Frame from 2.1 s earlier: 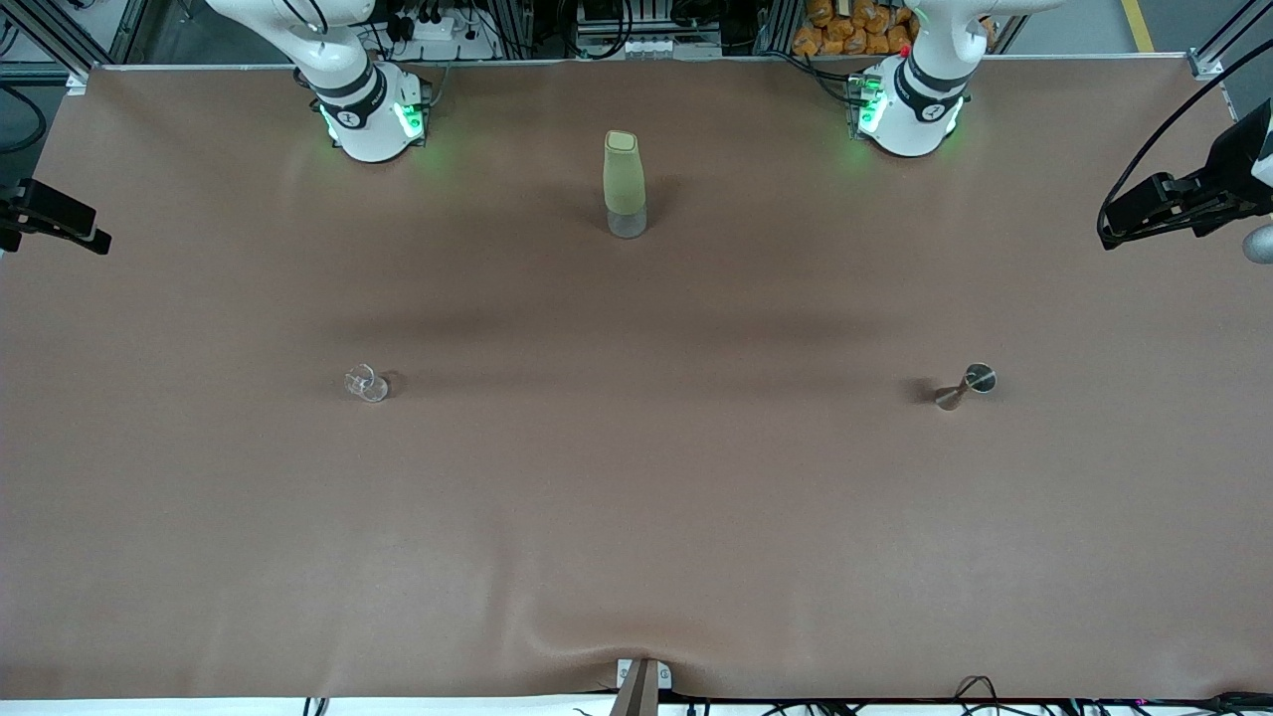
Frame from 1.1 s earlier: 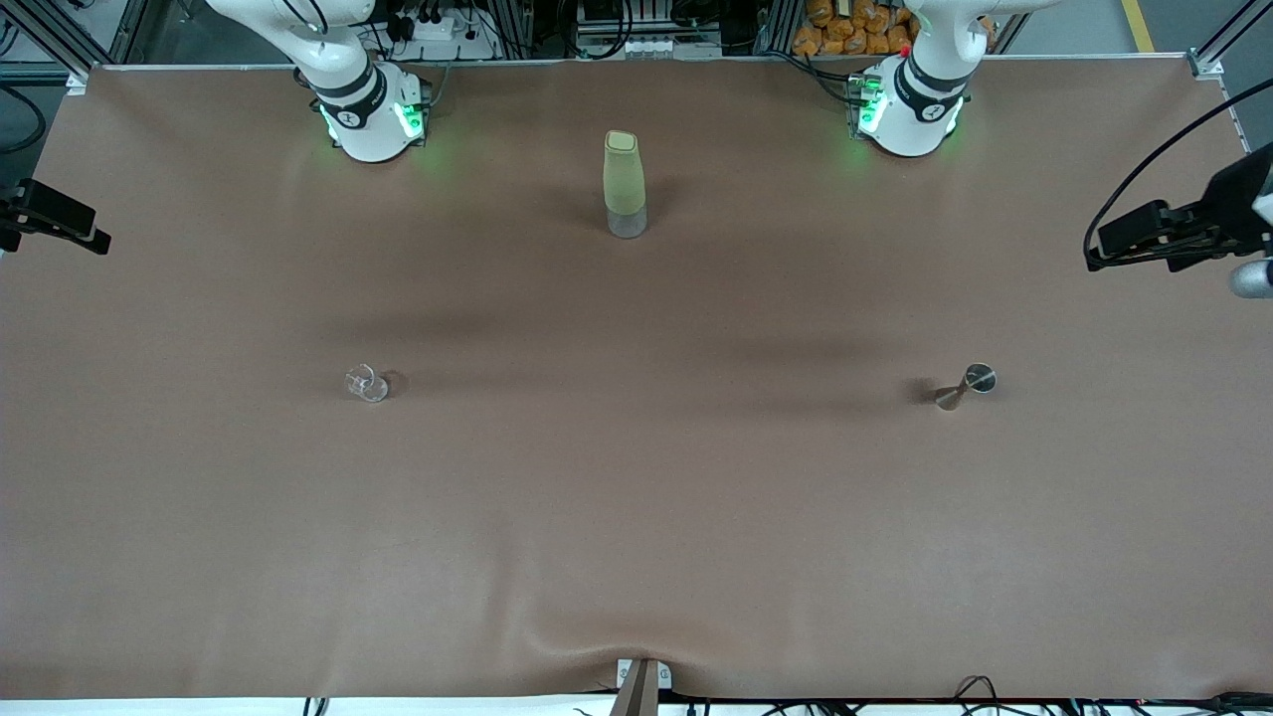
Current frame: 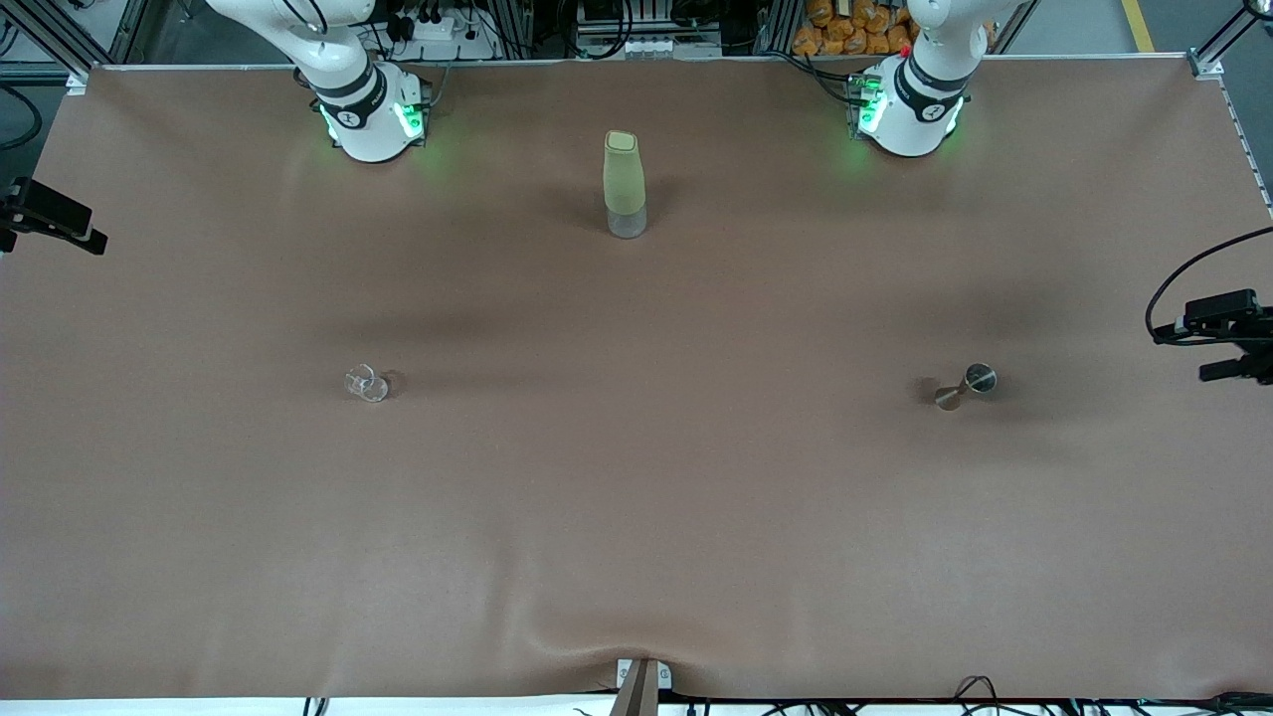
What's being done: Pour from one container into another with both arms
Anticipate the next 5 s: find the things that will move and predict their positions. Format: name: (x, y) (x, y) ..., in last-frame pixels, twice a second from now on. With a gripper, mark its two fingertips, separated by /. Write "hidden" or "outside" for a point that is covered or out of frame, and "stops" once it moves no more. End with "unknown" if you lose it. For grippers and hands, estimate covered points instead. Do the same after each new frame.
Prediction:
robot's left gripper: (1155, 341)/(1198, 374) (1132, 345)/(1159, 391) (1123, 347)/(1145, 395) (1103, 345)/(1119, 399) (1075, 350)/(1086, 405) (1063, 355)/(1077, 410) (1049, 342)/(1060, 398) (1012, 350)/(1024, 400) (973, 362)/(987, 411) (964, 372)/(974, 411) (955, 372)/(964, 410)
robot's right gripper: (17, 244)/(102, 247) (15, 248)/(101, 249) (48, 281)/(127, 274) (68, 302)/(144, 296) (91, 337)/(165, 325) (41, 355)/(107, 302) (32, 383)/(80, 320) (119, 408)/(150, 348) (224, 419)/(241, 365) (291, 420)/(304, 370) (323, 412)/(334, 364)

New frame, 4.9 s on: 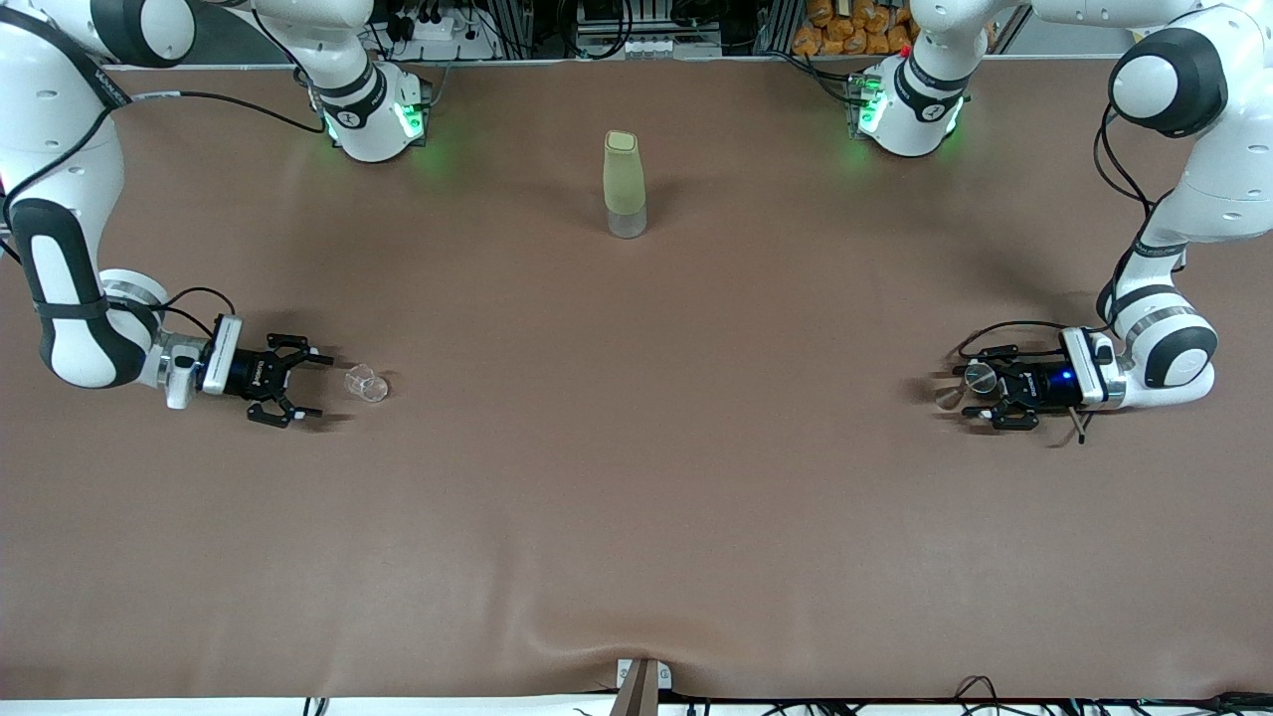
small clear glass cup: (366, 382) (366, 382) (366, 382) (370, 379) (378, 375) (386, 370) (393, 357) (399, 313) (422, 297) (475, 296) (543, 288)
metal jigger: (967, 386) (967, 386) (967, 386) (966, 385) (965, 383) (965, 382) (965, 382) (944, 384) (864, 387) (780, 395) (721, 396)
robot's left gripper: (955, 372)/(965, 410) (949, 373)/(957, 409) (947, 377)/(953, 404) (950, 380)/(955, 402) (950, 379)/(954, 398) (951, 381)/(953, 393) (951, 382)/(954, 393) (931, 385)/(932, 397) (854, 383)/(853, 395) (762, 395)/(761, 407) (706, 394)/(705, 407)
robot's right gripper: (320, 413)/(331, 364) (338, 412)/(350, 365) (361, 420)/(374, 372) (386, 419)/(397, 373) (401, 401)/(403, 390) (424, 379)/(424, 372) (434, 361)/(434, 353) (438, 311)/(438, 302) (460, 294)/(460, 284) (523, 302)/(523, 292) (593, 302)/(594, 292)

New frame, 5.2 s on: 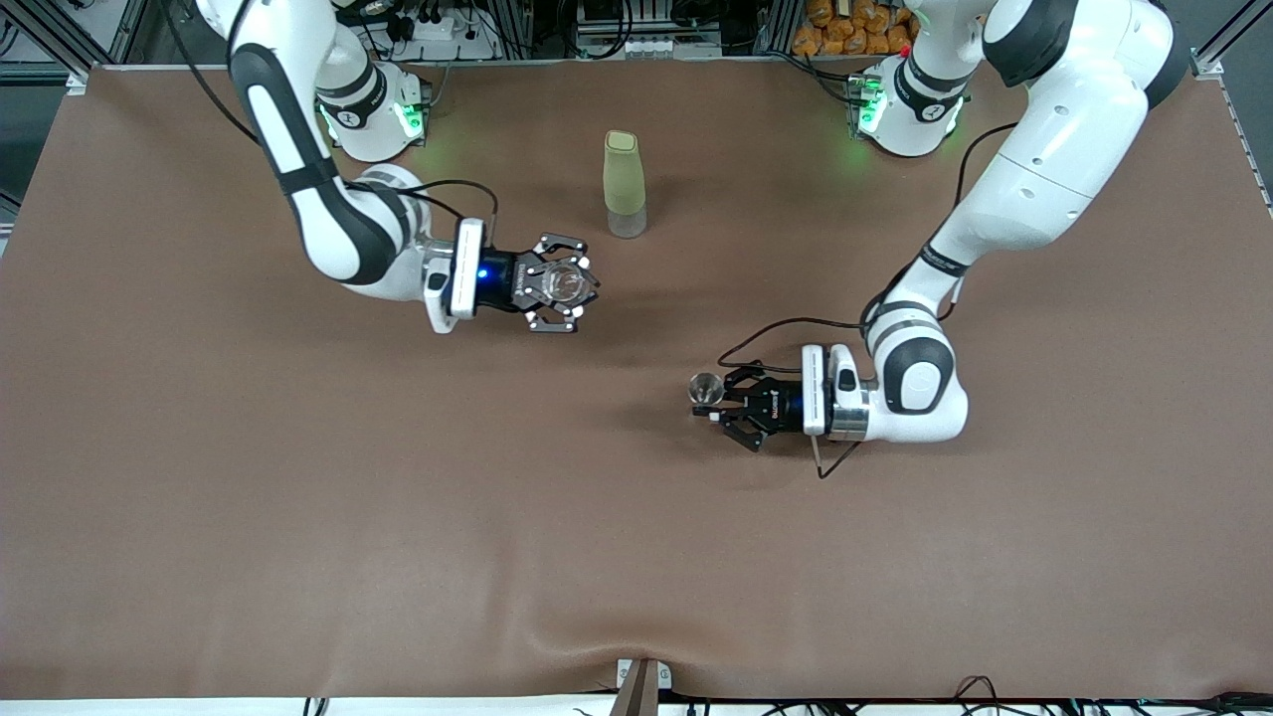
small clear glass cup: (567, 284) (604, 294) (622, 315) (638, 325) (655, 327) (667, 323) (674, 321) (675, 325) stops
metal jigger: (704, 396) (680, 396) (659, 392) (653, 390) (652, 390) (652, 391) (653, 392) (658, 394) stops
robot's left gripper: (694, 397)/(694, 410) (672, 397)/(672, 410) (650, 395)/(650, 408) (642, 393)/(642, 405) (642, 393)/(643, 405) (642, 393)/(643, 405) (643, 394)/(643, 407) (650, 398)/(651, 411) stops
robot's right gripper: (611, 296)/(612, 286) (649, 303)/(650, 294) (664, 328)/(666, 318) (681, 339)/(683, 330) (697, 345)/(700, 336) (710, 340)/(713, 331) (720, 330)/(723, 321) stops

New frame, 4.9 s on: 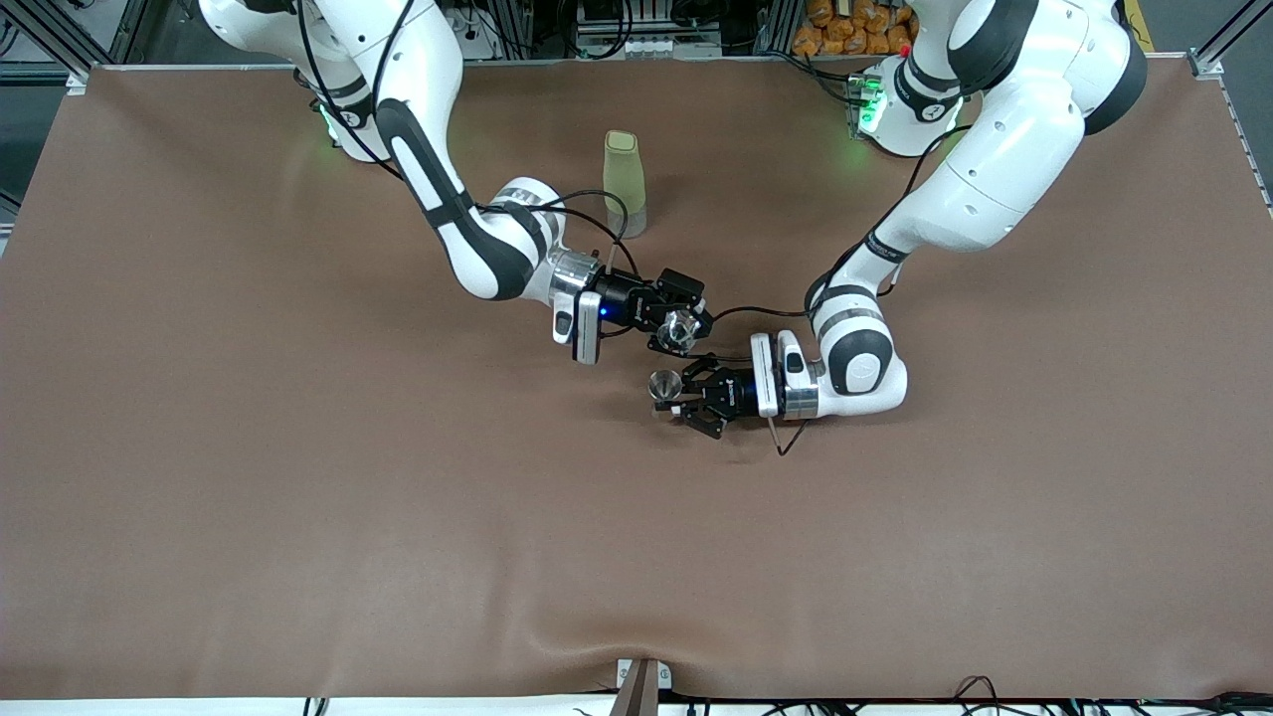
small clear glass cup: (676, 332) (674, 336) (674, 336) (676, 336) (676, 336) (676, 336) (678, 329) (670, 319) (602, 342) (480, 343) (357, 344)
metal jigger: (664, 392) (666, 386) (666, 382) (670, 383) (670, 384) (670, 384) (675, 388) (691, 390) (749, 393) (837, 382) (925, 372)
robot's left gripper: (654, 394)/(655, 406) (656, 390)/(657, 403) (656, 386)/(657, 398) (659, 386)/(660, 398) (659, 386)/(660, 398) (660, 386)/(660, 398) (664, 391)/(665, 403) (674, 392)/(675, 405) (737, 393)/(738, 405) (824, 383)/(823, 395) (914, 368)/(913, 380)
robot's right gripper: (724, 335)/(726, 328) (722, 339)/(724, 333) (721, 341)/(722, 335) (723, 337)/(725, 332) (724, 337)/(725, 332) (724, 337)/(725, 333) (727, 336)/(729, 330) (721, 333)/(725, 323) (640, 381)/(645, 372) (533, 385)/(537, 375) (399, 353)/(400, 343)

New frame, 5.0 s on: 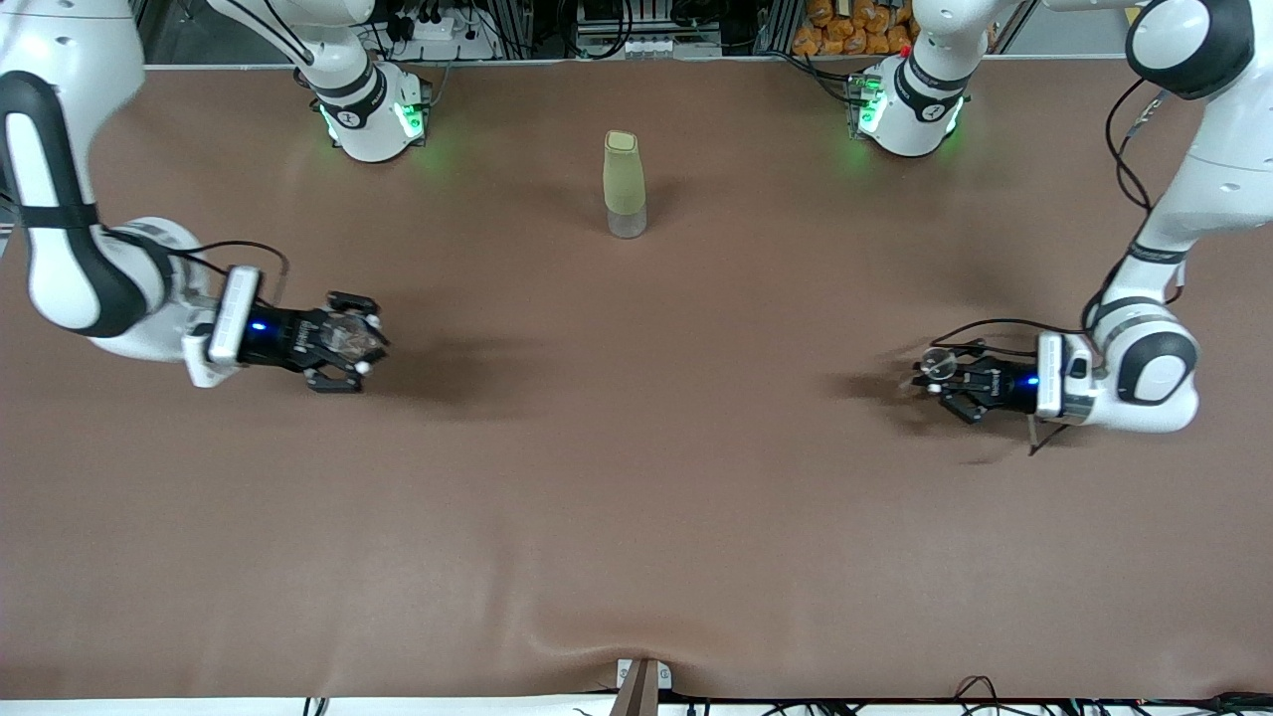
small clear glass cup: (354, 344) (277, 303) (318, 322) (367, 346) (381, 357) (387, 366) stops
metal jigger: (927, 372) (962, 370) stops
robot's left gripper: (916, 367)/(915, 379) (954, 366)/(954, 378) (954, 369)/(953, 381) (949, 368)/(948, 379) (948, 368)/(948, 380) (955, 354)/(955, 396) (1024, 325)/(1013, 376) (1109, 327)/(1107, 379) (1154, 350)/(1177, 396) (1083, 336)/(1148, 357) (1052, 320)/(1141, 326)
robot's right gripper: (396, 352)/(398, 342) (319, 309)/(320, 299) (353, 324)/(353, 316) (405, 350)/(406, 342) (417, 369)/(417, 361) (416, 376)/(416, 367) (405, 396)/(407, 352) (360, 395)/(362, 346) (283, 373)/(285, 323) (196, 325)/(220, 284) (145, 281)/(197, 255)

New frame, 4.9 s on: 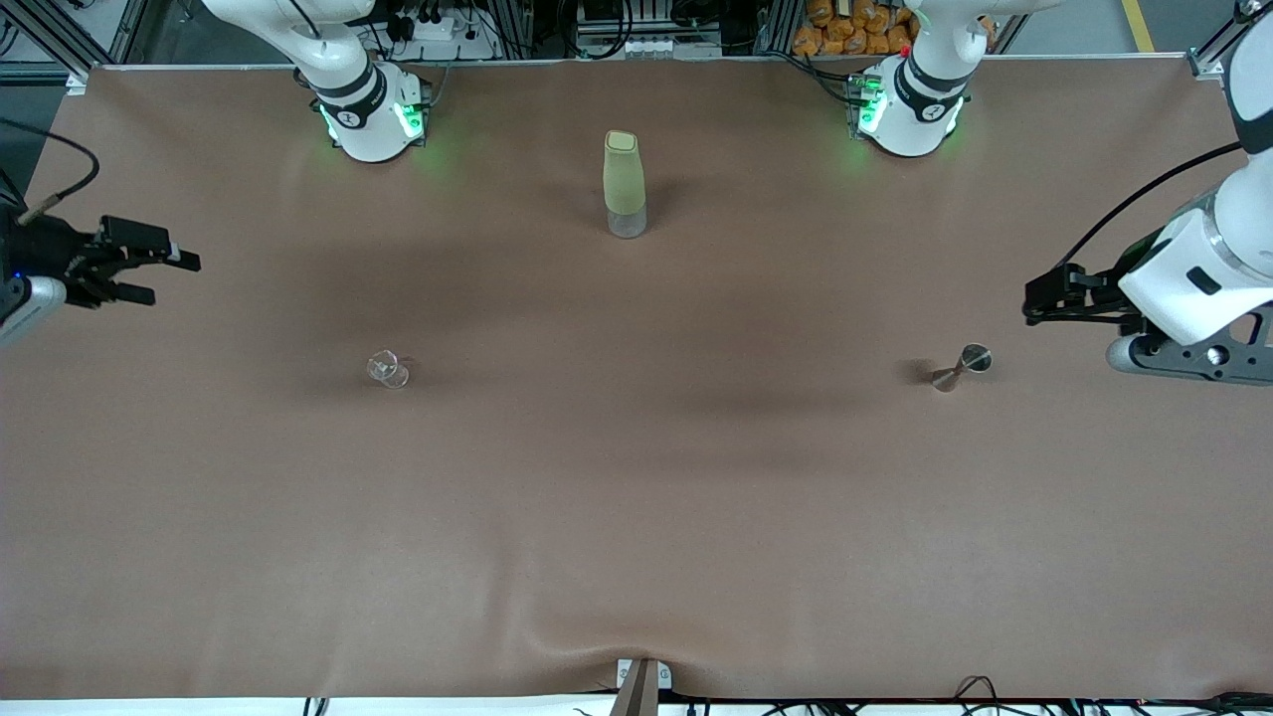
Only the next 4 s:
robot's left gripper: (1032, 319)/(1117, 328) (1085, 298)/(1178, 298) (1081, 255)/(1168, 247) (1087, 248)/(1173, 239) stops
robot's right gripper: (155, 296)/(198, 264) (121, 250)/(188, 232) (61, 248)/(140, 236) (71, 257)/(148, 252) (83, 262)/(159, 258) (77, 264)/(153, 261) (79, 265)/(156, 261) (65, 262)/(146, 261) (66, 260)/(145, 262)

